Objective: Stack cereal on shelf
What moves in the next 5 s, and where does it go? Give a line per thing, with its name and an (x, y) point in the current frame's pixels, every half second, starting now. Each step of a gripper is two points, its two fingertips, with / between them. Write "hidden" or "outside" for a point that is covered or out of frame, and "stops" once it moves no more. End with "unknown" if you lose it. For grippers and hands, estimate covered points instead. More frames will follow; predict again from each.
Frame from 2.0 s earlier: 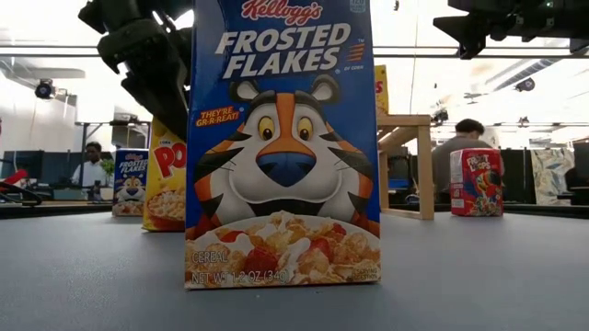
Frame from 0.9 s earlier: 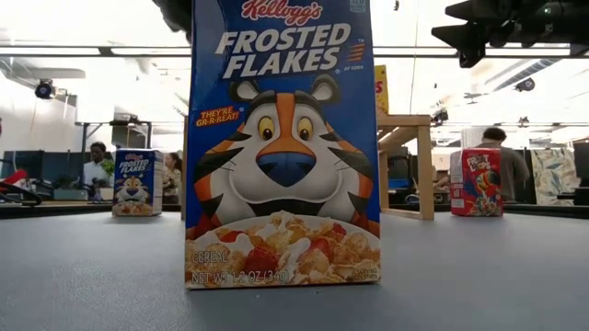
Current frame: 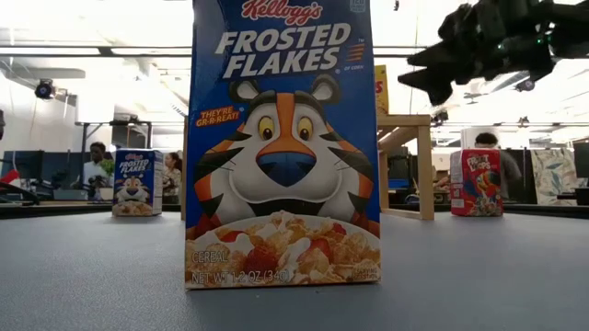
yellow Corn Pops box: hidden hidden hidden hidden hidden hidden hidden hidden (350, 50) (368, 49) (382, 50)
robot's left gripper: (286, 38)/(284, 33) (319, 41)/(318, 36) (333, 40)/(334, 35) (335, 39)/(336, 34) (335, 38)/(336, 33) (335, 38)/(336, 33) (340, 32)/(340, 25) (341, 31)/(341, 24) (334, 32)/(335, 22) (317, 20)/(315, 6) (309, 19)/(305, 3)
robot's right gripper: (407, 58)/(399, 74) (388, 65)/(383, 78) (380, 57)/(374, 70) (371, 61)/(364, 75) (356, 65)/(349, 78) (356, 55)/(346, 75) (354, 53)/(345, 72) (353, 59)/(347, 72) (357, 62)/(351, 73) (389, 53)/(385, 61) (401, 60)/(396, 69)

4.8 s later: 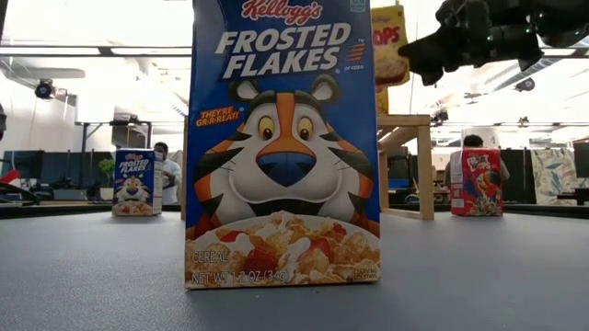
yellow Corn Pops box: (382, 48) (383, 53) (384, 59) (383, 65) (381, 73) (378, 80) stops
robot's left gripper: (317, 16)/outside (291, 8)/outside (267, 5)/outside (273, 7)/outside stops
robot's right gripper: (399, 54)/(393, 63) (400, 67)/(394, 75) (397, 69)/(391, 78) (406, 70)/(399, 78) (398, 82)/(392, 89) (392, 90)/(387, 98) (391, 89)/(386, 98) (399, 92)/(392, 105) (418, 91)/(415, 104) (435, 106)/(441, 117) (436, 84)/(443, 98)

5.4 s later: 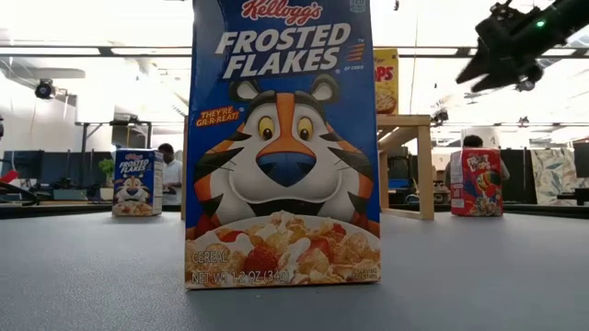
robot's left gripper: (273, 8)/outside (274, 6)/outside (283, 26)/(280, 10) stops
robot's right gripper: (455, 92)/(469, 98) (448, 131)/(466, 134) (453, 153)/(471, 150) (450, 147)/(474, 143) (457, 150)/(487, 149) (452, 147)/(481, 148) (456, 155)/(484, 156) (452, 148)/(479, 149) (445, 132)/(471, 135) stops

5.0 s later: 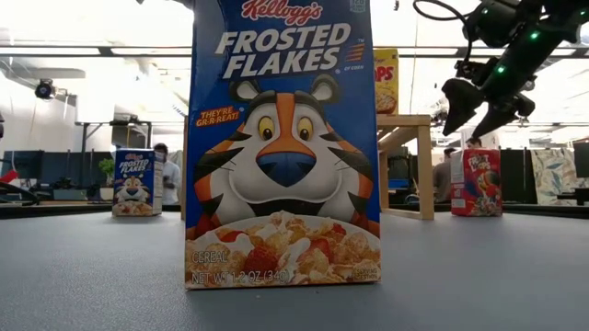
red Froot Loops box: (477, 182) (477, 182) (477, 182) (477, 182) (477, 182) (477, 183) (477, 183) (470, 167) (460, 117) (444, 47) (422, 10)
robot's left gripper: (282, 24)/(279, 7) (282, 24)/(279, 7) (282, 24)/(279, 7) (282, 24)/(279, 7) (282, 24)/(279, 7) (282, 24)/(279, 7) (282, 24)/(279, 7) (282, 25)/(279, 8) (281, 28)/(279, 12) (281, 29)/(281, 15) outside
robot's right gripper: (446, 134)/(473, 136) (442, 132)/(467, 139) (457, 134)/(488, 135) (461, 146)/(493, 147) (460, 150)/(492, 151) (459, 163)/(491, 163) (460, 170)/(488, 169) (453, 154)/(478, 155) (449, 104)/(471, 107) (440, 26)/(458, 40) outside/(426, 20)

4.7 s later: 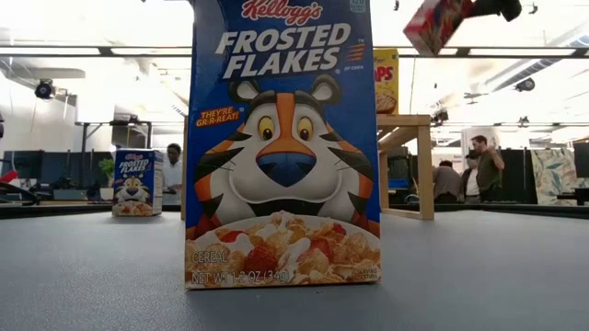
red Froot Loops box: (438, 19) (411, 5) (370, 13) (361, 7) (357, 6) (352, 4) (351, 1) hidden hidden hidden hidden
robot's left gripper: (285, 15)/outside outside outside outside outside outside (332, 5)/(341, 5) (319, 16)/(327, 15) (314, 30)/(317, 23) (287, 47)/(288, 39) (306, 79)/(304, 71)
robot's right gripper: (431, 4)/(444, 25) outside/(413, 21) (371, 4)/(380, 29) outside/(374, 22) outside/(370, 12) outside/(368, 7) outside outside outside outside outside/(402, 5)

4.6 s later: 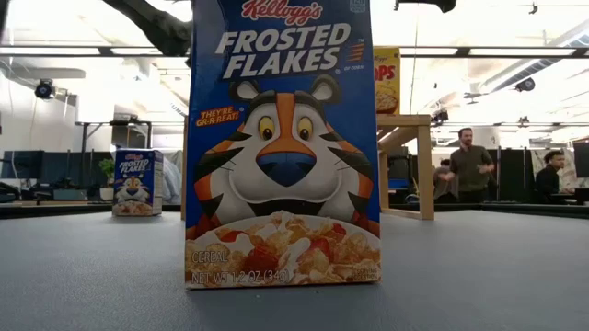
robot's left gripper: (290, 51)/(289, 42) (306, 86)/(305, 78) (308, 103)/(308, 96) (304, 118)/(304, 112) (304, 120)/(305, 114) (302, 125)/(303, 119) (298, 124)/(299, 118) (296, 133)/(298, 126) (291, 134)/(293, 127) (289, 133)/(292, 124) (273, 122)/(276, 113)
robot's right gripper: outside/(397, 3) outside/(405, 3) outside/(408, 7) outside/(407, 8) outside/(407, 8) outside/(407, 9) outside/(407, 10) outside/(406, 14) outside/(405, 15) stops

